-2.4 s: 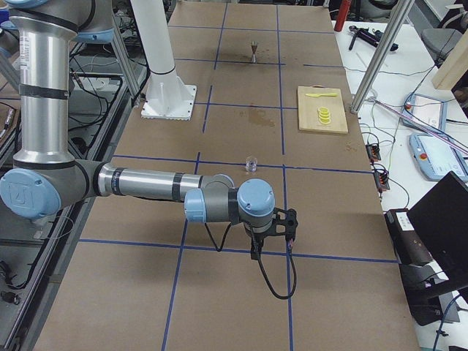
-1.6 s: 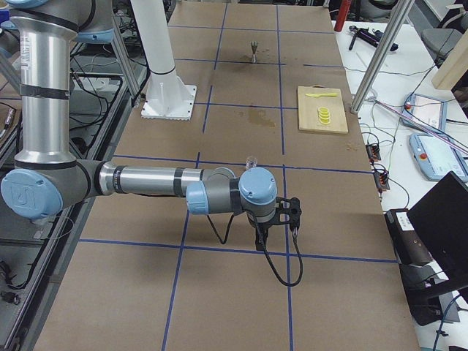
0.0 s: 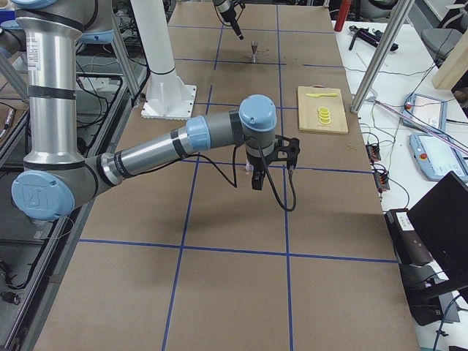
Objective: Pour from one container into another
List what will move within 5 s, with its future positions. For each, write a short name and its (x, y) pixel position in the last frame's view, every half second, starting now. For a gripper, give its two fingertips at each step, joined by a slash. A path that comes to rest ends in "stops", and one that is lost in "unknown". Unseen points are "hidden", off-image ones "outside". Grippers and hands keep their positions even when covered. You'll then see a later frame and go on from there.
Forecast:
robot's left gripper: (240, 34)/(242, 41) (236, 43)/(239, 50) (241, 49)/(244, 56) (244, 52)/(247, 60) (246, 51)/(250, 59) (249, 50)/(252, 58) (253, 53)/(257, 60) (257, 51)/(260, 57) (257, 53)/(260, 58) (258, 54)/(260, 58) (260, 51)/(261, 53)
robot's right gripper: (265, 166)/(261, 191) (256, 138)/(251, 160) (254, 133)/(250, 155) (252, 131)/(248, 153) (249, 129)/(245, 149) (246, 133)/(242, 151) stops

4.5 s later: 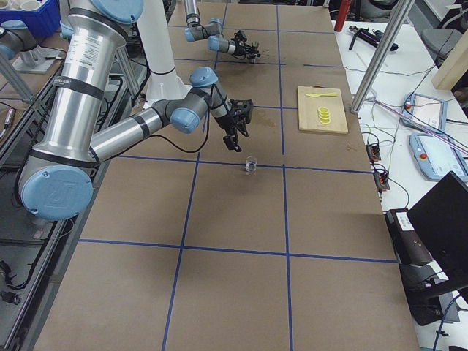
steel jigger: (254, 52) (256, 46) (258, 41) (258, 41) (259, 43) (259, 45) (259, 47) stops
robot's left gripper: (258, 55)/(260, 58) (260, 51)/(261, 53) (263, 44)/(263, 45) (264, 43)/(264, 45) (265, 46)/(265, 48) (265, 49)/(264, 51) (264, 52)/(264, 53) stops
robot's right gripper: (244, 134)/(240, 151) (243, 134)/(239, 151) (241, 137)/(238, 154) (240, 145)/(238, 162) (240, 149)/(239, 165) (247, 151)/(246, 167) (249, 155)/(250, 171) (250, 158)/(251, 173) (251, 156)/(252, 169) stops

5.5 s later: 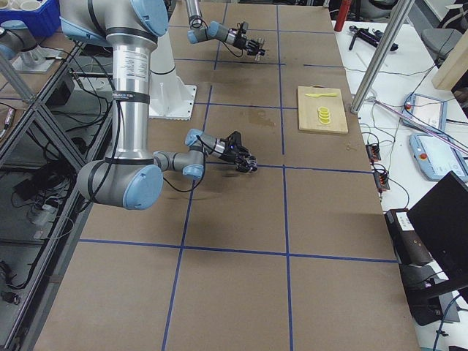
small clear glass cup: (251, 165) (255, 156) (260, 147) (264, 137) (268, 120) (271, 104) (272, 90) (270, 87) (269, 84) stops
steel jigger: (259, 50) (258, 54) (256, 59) (254, 63) (250, 70) (247, 77) (248, 84) (250, 86) (253, 89) stops
robot's left gripper: (264, 54)/(264, 56) (265, 55)/(264, 57) (265, 58)/(264, 60) (259, 70)/(258, 71) (254, 78)/(252, 79) (253, 84)/(251, 85) (254, 93)/(252, 94) (257, 96)/(255, 97) stops
robot's right gripper: (255, 160)/(256, 170) (259, 161)/(260, 168) (265, 152)/(267, 159) (268, 134)/(272, 141) (271, 116)/(276, 122) (272, 99)/(278, 104) (275, 90)/(281, 93) (275, 89)/(282, 91) (271, 87)/(278, 86) (268, 85)/(275, 83) (267, 85)/(274, 82)

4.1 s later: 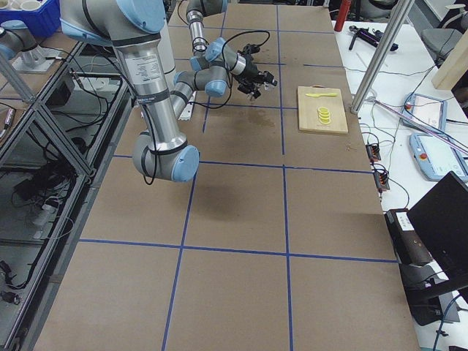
small clear glass cup: (268, 83) (267, 82) (266, 81) (266, 79) (265, 75) (266, 74) (266, 72) (265, 69) (264, 67) (268, 68) (273, 69)
robot's right gripper: (270, 86)/(277, 85) (268, 85)/(275, 83) (267, 85)/(273, 82) (266, 82)/(273, 77) (266, 80)/(272, 74) (267, 80)/(273, 73) (269, 78)/(274, 70) (267, 74)/(272, 66) (267, 71)/(272, 64) (272, 68)/(277, 63) (278, 68)/(282, 67)

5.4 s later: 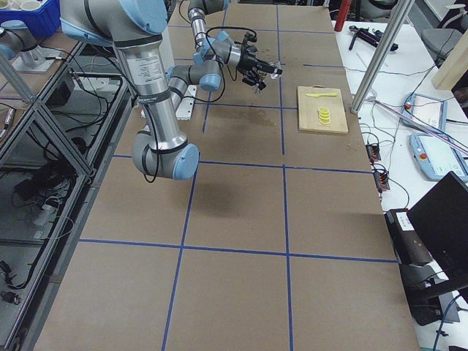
small clear glass cup: (276, 70) (273, 85) (269, 100) (267, 111) (266, 117) (264, 124) (264, 127) stops
steel jigger: (259, 83) (266, 71) (273, 60) (275, 51) (270, 44) (266, 38) (262, 39) (259, 44) (258, 48) stops
robot's left gripper: (264, 89)/(262, 91) (273, 78)/(271, 79) (281, 66)/(280, 68) (280, 53)/(280, 55) (277, 33)/(277, 35) (273, 35)/(273, 37) (266, 44)/(266, 45) (264, 48)/(264, 50) (263, 52)/(263, 53) stops
robot's right gripper: (279, 71)/(282, 73) (273, 82)/(275, 88) (273, 99)/(273, 106) (273, 114)/(273, 121) (271, 121)/(272, 128) (269, 125)/(270, 133) stops

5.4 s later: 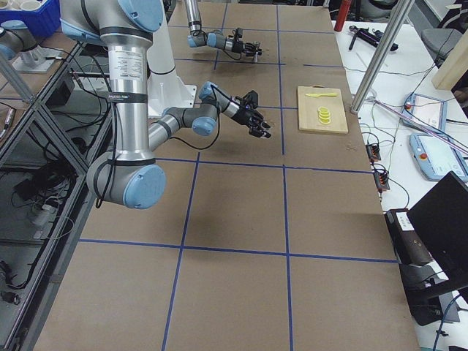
small clear glass cup: (263, 131) (261, 133) (261, 134) (261, 134) (257, 139) (253, 143) (249, 147) (247, 153) (246, 158) stops
robot's left gripper: (261, 53)/(261, 56) (260, 53)/(261, 58) (258, 52)/(258, 59) (253, 53)/(252, 60) (249, 56)/(247, 62) (244, 48)/(241, 54) (241, 43)/(237, 48) (240, 42)/(236, 47) (240, 41)/(236, 45) (239, 40)/(236, 44) (239, 37)/(235, 41)
robot's right gripper: (270, 130)/(270, 137) (268, 132)/(269, 139) (268, 132)/(268, 139) (268, 133)/(268, 140) (268, 137)/(268, 144) (263, 142)/(263, 149) (258, 146)/(257, 154) (256, 153)/(254, 160) (255, 157)/(252, 165) (253, 159)/(251, 167) (252, 155)/(248, 168)

